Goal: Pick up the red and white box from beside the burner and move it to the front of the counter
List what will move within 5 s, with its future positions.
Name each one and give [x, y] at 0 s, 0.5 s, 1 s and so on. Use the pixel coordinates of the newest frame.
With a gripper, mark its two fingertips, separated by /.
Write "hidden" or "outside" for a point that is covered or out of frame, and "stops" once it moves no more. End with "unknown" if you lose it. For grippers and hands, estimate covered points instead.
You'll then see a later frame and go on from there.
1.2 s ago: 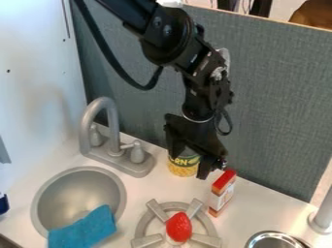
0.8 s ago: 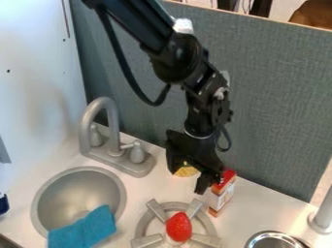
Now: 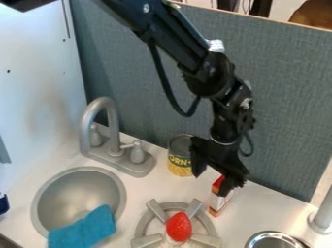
red and white box: [222, 193] [222, 193] [222, 193] [221, 194] [219, 196] [216, 207] [213, 237] [219, 246] hidden hidden hidden
black robot gripper: [196, 177]/[222, 196] [200, 179]/[224, 196] [205, 181]/[225, 197] [206, 183]/[225, 197] [206, 185]/[223, 198] [205, 195]/[220, 208] [202, 225]/[218, 238] [209, 245]/[225, 246] [212, 246]/[229, 246] [212, 246]/[231, 246] [204, 246]/[234, 246]

